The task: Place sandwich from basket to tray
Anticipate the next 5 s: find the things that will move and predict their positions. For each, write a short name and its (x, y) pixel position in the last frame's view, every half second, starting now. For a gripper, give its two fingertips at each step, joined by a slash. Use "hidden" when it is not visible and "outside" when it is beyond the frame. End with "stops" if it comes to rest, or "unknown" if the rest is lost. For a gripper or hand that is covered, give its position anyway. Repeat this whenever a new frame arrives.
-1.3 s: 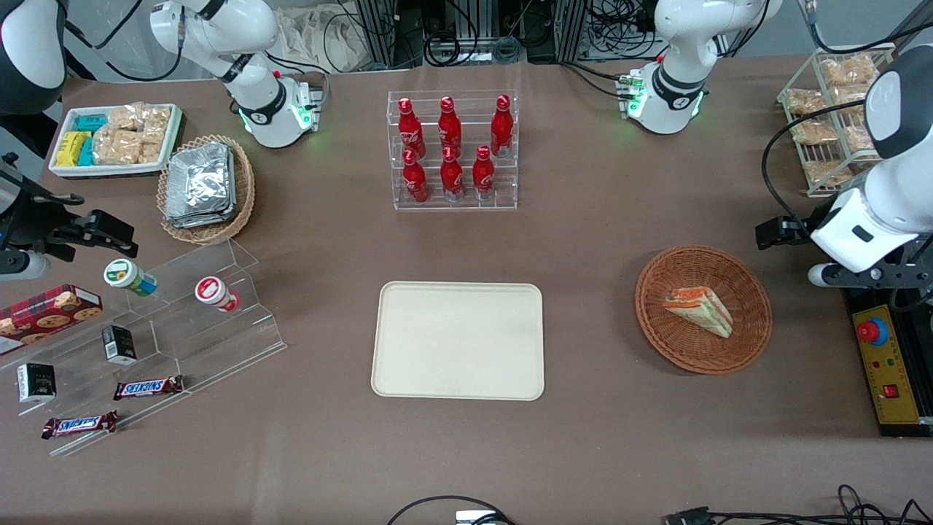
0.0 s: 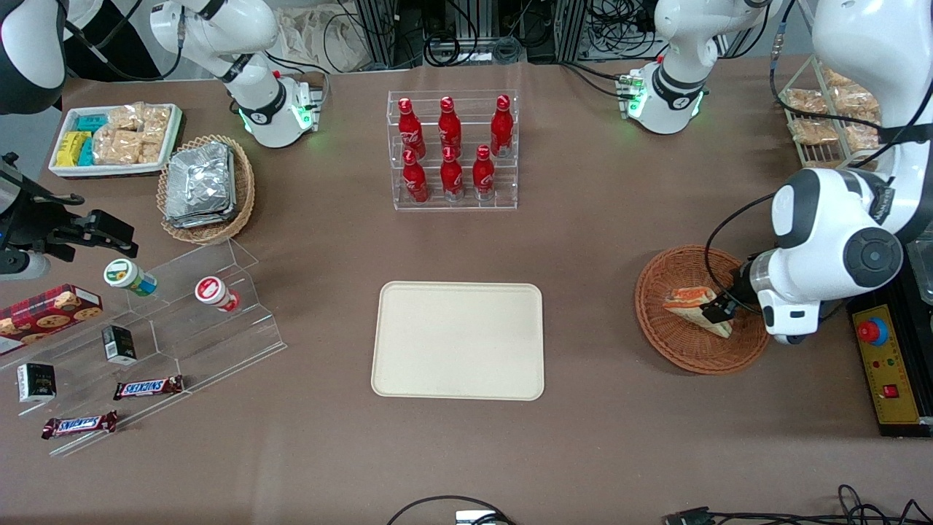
wrapped triangular sandwich: (700, 309) (700, 309) (700, 309) (700, 311) (690, 311) (682, 311) hidden hidden (514, 341) stops
gripper: (706, 308)/(733, 275) (693, 315)/(715, 284) (691, 319)/(711, 288) (692, 315)/(702, 301) (711, 304)/(719, 298) (636, 293)/(646, 290) (538, 286)/(547, 286) (525, 306)/(532, 307) (512, 324)/(519, 326) (500, 327)/(529, 333) (518, 285)/(562, 294)

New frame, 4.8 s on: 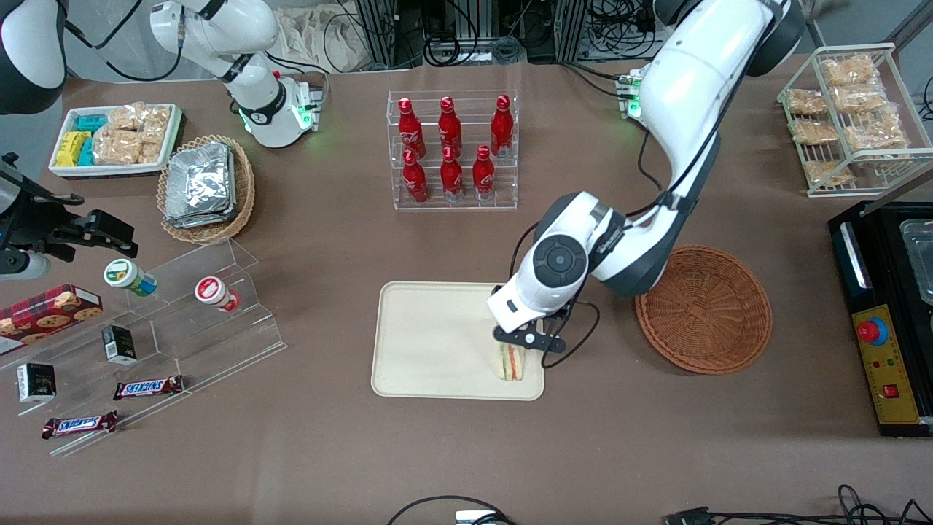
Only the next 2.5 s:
gripper: (506, 306)/(548, 314) (552, 241)/(598, 248) (614, 205)/(666, 207) (728, 227)/(783, 225) (754, 239)/(813, 234) (733, 253)/(789, 249)

